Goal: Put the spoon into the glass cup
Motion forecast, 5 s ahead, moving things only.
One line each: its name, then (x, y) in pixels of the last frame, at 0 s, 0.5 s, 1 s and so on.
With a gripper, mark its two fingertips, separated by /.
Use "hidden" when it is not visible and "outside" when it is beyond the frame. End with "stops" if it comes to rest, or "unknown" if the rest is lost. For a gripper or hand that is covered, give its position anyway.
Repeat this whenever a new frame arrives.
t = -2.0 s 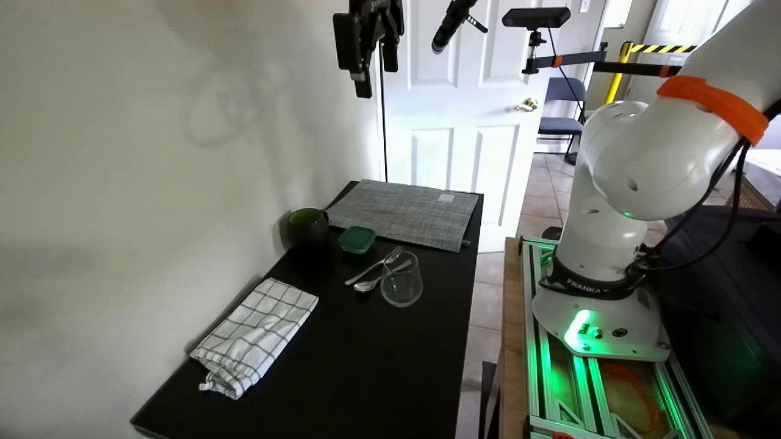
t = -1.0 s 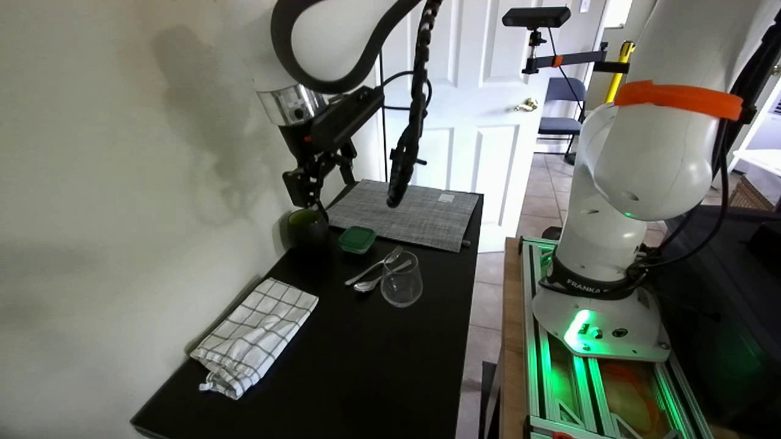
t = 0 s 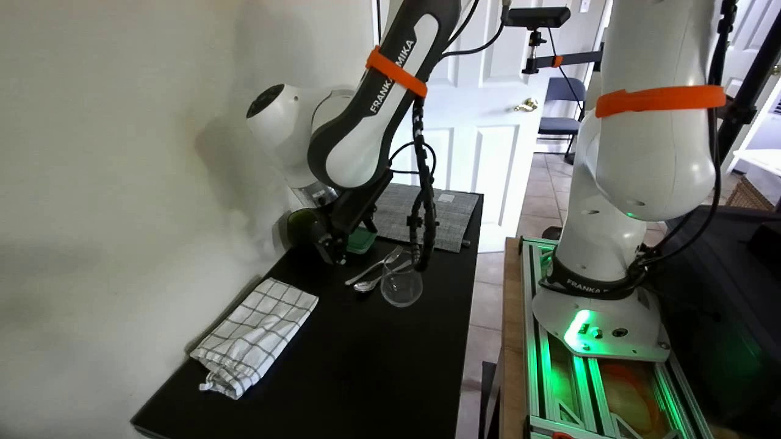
metal spoon: (381, 278) (381, 278) (381, 278) (381, 278) (381, 278) (380, 278) (374, 277) (367, 268) (362, 257) (359, 245) (360, 238)
gripper: (373, 233)/(352, 265) (379, 246)/(359, 278) (377, 250)/(357, 282) (365, 266)/(344, 297) (362, 277)/(346, 302) (357, 288)/(353, 295) (350, 285)/(348, 288) (340, 275)/(339, 277) (328, 255)/(327, 256) (324, 239)/(323, 240) (328, 226)/(327, 227)

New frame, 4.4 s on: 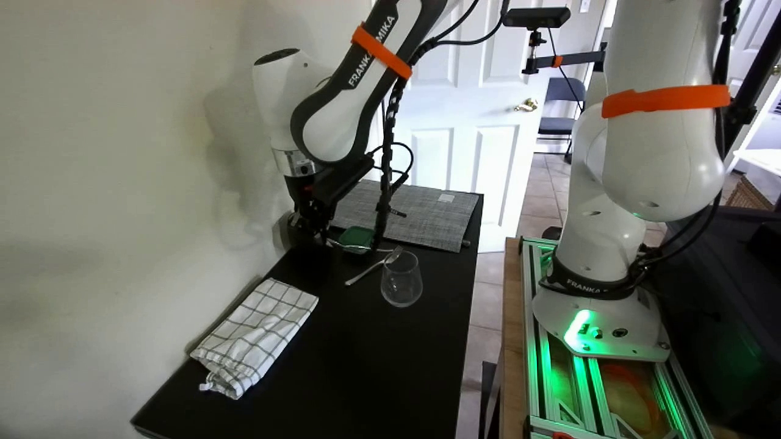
metal spoon: (359, 246) (360, 240) (360, 228) (372, 236) (376, 243) (376, 246) (372, 248) (373, 252) (375, 255) (377, 259) (385, 266)
gripper: (324, 241)/(322, 242) (328, 230)/(327, 231) (328, 214)/(327, 215) (341, 223)/(340, 223) (347, 228)/(346, 229) (347, 231)/(346, 232) (344, 234)/(343, 234) (343, 236)/(342, 237) (347, 243)/(346, 244) stops

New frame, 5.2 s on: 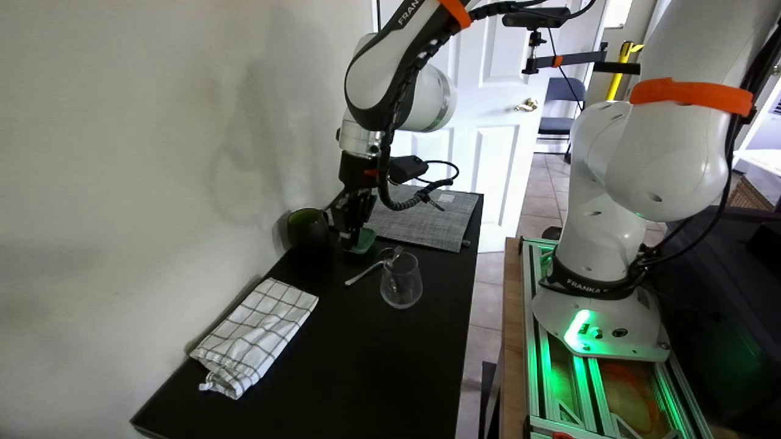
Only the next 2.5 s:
gripper: (352, 245)/(347, 249) (357, 237)/(340, 249) (360, 224)/(340, 241) (379, 216)/(362, 237) (392, 215)/(377, 237) (393, 213)/(378, 236)

